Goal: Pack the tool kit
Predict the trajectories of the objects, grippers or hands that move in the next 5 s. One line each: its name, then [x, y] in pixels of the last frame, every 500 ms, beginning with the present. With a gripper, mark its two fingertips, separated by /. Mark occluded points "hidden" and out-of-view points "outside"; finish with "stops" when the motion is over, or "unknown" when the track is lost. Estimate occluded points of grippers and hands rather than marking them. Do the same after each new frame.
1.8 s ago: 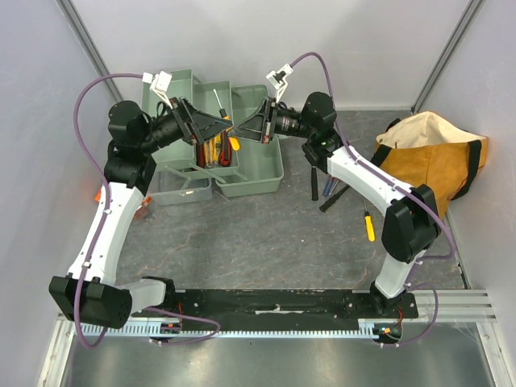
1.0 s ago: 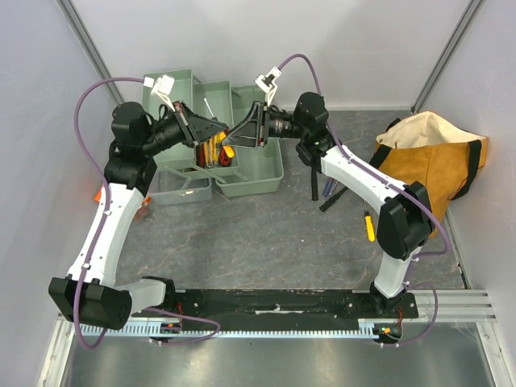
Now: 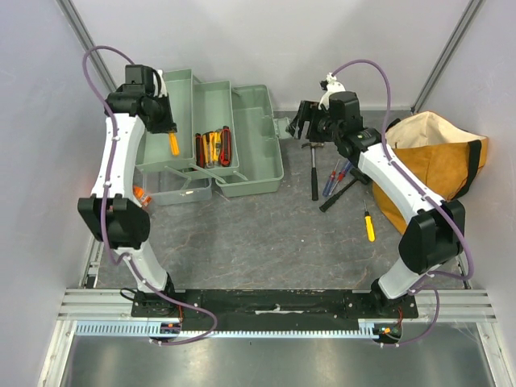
blue and red screwdriver: [331, 179] [331, 179] [331, 179] [329, 178] [327, 178] [317, 162] [284, 121] [264, 107] [257, 109] [228, 106] [163, 129]
robot's left gripper: [173, 130]/[173, 130] [174, 132]/[186, 130] [170, 121]/[184, 118] [170, 111]/[185, 108] [173, 114]/[188, 112] [193, 118]/[206, 116] [237, 126]/[244, 123] [257, 120]/[262, 118] [262, 127]/[262, 127] [234, 119]/[236, 119] [165, 141]/[167, 140]
robot's right gripper: [288, 129]/[308, 130] [296, 137]/[315, 139] [306, 161]/[321, 163] [323, 168]/[335, 170] [327, 175]/[332, 176] [325, 169]/[325, 169] [284, 107]/[284, 107] [253, 106]/[253, 106] [252, 105]/[252, 105] [267, 105]/[279, 111] [302, 119]/[317, 131]

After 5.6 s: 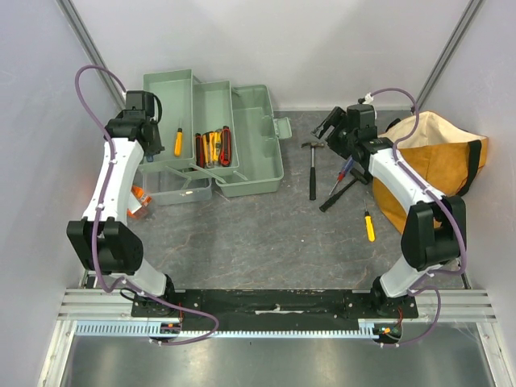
blue and red screwdriver: [341, 176] [341, 176] [341, 176] [338, 171] [307, 139] [277, 117] [254, 114] hidden hidden [156, 133] [156, 133]
robot's left gripper: [148, 153]/[151, 152] [143, 155]/[156, 153] [157, 134]/[171, 131] [175, 124]/[189, 121] [211, 129]/[220, 127] [255, 146]/[262, 144] [261, 145]/[261, 145] [205, 132]/[205, 132] [169, 149]/[169, 149] [160, 151]/[162, 150] [160, 142]/[173, 139]
robot's right gripper: [314, 133]/[331, 146] [331, 154]/[348, 165] [336, 172]/[349, 180] [340, 173]/[340, 173] [330, 150]/[330, 151] [256, 123]/[256, 123] [252, 119]/[254, 119] [290, 111]/[307, 119] [326, 152]/[345, 163] [344, 179]/[367, 189] [353, 195]/[376, 206]

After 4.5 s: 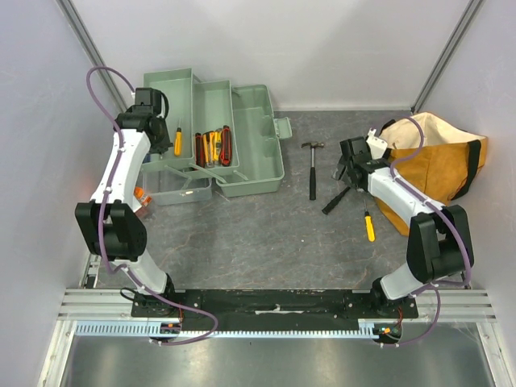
yellow screwdriver: [368, 223] [368, 223] [365, 222] [356, 220] [353, 199] [347, 165] [340, 157] [336, 161] [331, 164] [329, 162] [308, 152]
robot's left gripper: [161, 151]/[161, 151] [159, 143]/[172, 141] [170, 122]/[183, 119] [173, 123]/[186, 120] [186, 125]/[198, 122] [208, 125]/[219, 124] [257, 140]/[266, 141] [309, 166]/[320, 166] [328, 169]/[337, 169] [329, 178]/[331, 178] [308, 168]/[311, 168]
robot's right gripper: [343, 178]/[366, 189] [352, 193]/[375, 205] [352, 204]/[369, 215] [361, 211]/[361, 211] [359, 199]/[359, 199] [358, 144]/[358, 144] [347, 135]/[347, 135] [342, 144]/[342, 144] [339, 150]/[339, 150] [339, 148]/[345, 156] [347, 143]/[366, 161]

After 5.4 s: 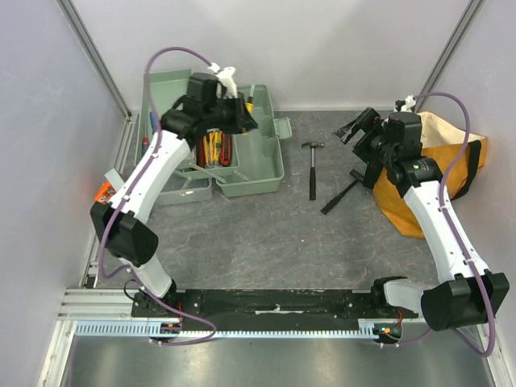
blue and red screwdriver: [156, 133] hidden hidden hidden [145, 135] stops
yellow screwdriver: [249, 110] [211, 119] hidden hidden [156, 135] stops
claw hammer: [313, 169] [313, 169] [313, 169] [313, 169] [313, 169] [313, 169] [313, 169] [313, 169] [311, 167] [311, 161] [318, 147]
robot's left gripper: [252, 125]/[256, 125] [197, 134]/[201, 133] [182, 135]/[187, 134] [168, 133]/[172, 131] [157, 145]/[162, 143] [153, 140]/[171, 135] [158, 107]/[181, 105] [163, 110]/[185, 108] [164, 110]/[185, 109] [173, 113]/[192, 112] [176, 118]/[194, 117]
robot's right gripper: [335, 133]/[352, 148] [316, 136]/[333, 149] [306, 145]/[323, 158] [303, 148]/[320, 161] [301, 151]/[318, 164] [303, 158]/[322, 169] [304, 181]/[320, 183] [306, 171]/[319, 172] [308, 156]/[312, 156] [315, 155]/[315, 155] [320, 140]/[320, 140]

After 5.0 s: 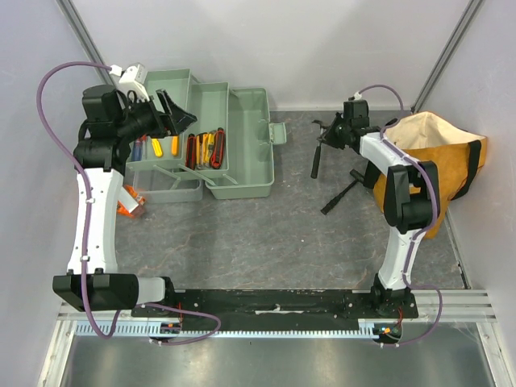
claw hammer: [319, 148] [278, 132] [245, 149] [247, 150] [249, 153] [250, 157] stops
black mallet: [346, 190] [346, 190] [346, 190] [346, 190] [346, 190] hidden hidden [346, 190] [346, 190] [346, 190] [336, 184]
robot's left gripper: [176, 118]/[194, 117] [174, 118]/[193, 118] [174, 119]/[193, 118] [175, 119]/[193, 118] [175, 119]/[194, 118] [175, 123]/[194, 122] [174, 123]/[193, 122] [175, 126]/[194, 125] [176, 127]/[194, 126] stops
robot's right gripper: [320, 140]/[320, 140] [276, 121]/[276, 121] [243, 138]/[243, 138] [247, 140]/[247, 140] [251, 143]/[251, 143] [250, 153]/[253, 153] [244, 142]/[255, 142] [287, 128]/[303, 132] [330, 163]/[346, 171] [338, 184]/[354, 191] [343, 185]/[343, 185]

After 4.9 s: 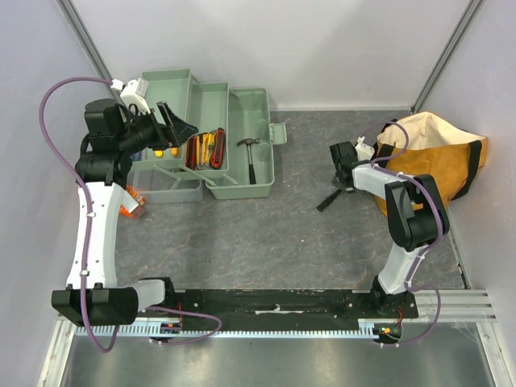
orange-yellow screwdriver: [175, 139] [175, 139] [175, 139] [175, 139] [175, 139] [175, 139] [175, 139] [175, 139] [178, 140] [189, 144] [201, 146]
blue and red screwdriver: [138, 143] [138, 143] [138, 143] [138, 143] [138, 143] [138, 143] [138, 143] [138, 143] [141, 145] [152, 151] [161, 154]
blue and red screwdriver: [144, 135] [144, 135] [144, 135] [144, 135] [144, 135] [144, 135] [144, 135] [144, 135] [147, 136] [157, 140] [165, 143]
yellow screwdriver: [154, 139] [154, 139] [154, 139] [154, 139] [154, 139] [154, 139] [154, 139] [154, 139] [157, 141] [165, 149] [177, 151]
claw hammer: [250, 160] [250, 160] [250, 160] [250, 160] [250, 160] [250, 160] [250, 160] [250, 160] [253, 160] [262, 160] [270, 162]
black mallet: [340, 189] [326, 170] [291, 145] [252, 142] [239, 152] [237, 158] [235, 164] [235, 164] [238, 165] [247, 165] [255, 168]
green cantilever toolbox: [204, 139] [204, 139] [204, 139] [204, 139] [204, 139] [204, 139] [204, 139] [204, 139] [207, 140] [218, 143] [226, 146]
robot's left gripper: [178, 130]/[196, 128] [178, 130]/[196, 128] [175, 130]/[194, 127] [173, 130]/[192, 128] [171, 131]/[190, 129] [170, 132]/[190, 129] [163, 134]/[184, 129] [158, 128]/[180, 122] [157, 123]/[178, 115] [131, 112]/[152, 101] [135, 150]/[149, 137]
robot's right gripper: [343, 186]/[346, 187] [335, 179]/[335, 179] [293, 132]/[293, 132] [243, 138]/[243, 138] [239, 144]/[239, 144] [237, 157]/[237, 157] [234, 162]/[244, 162] [254, 127]/[275, 128] [270, 163]/[283, 162] [286, 161]/[286, 161] [301, 167]/[301, 167]

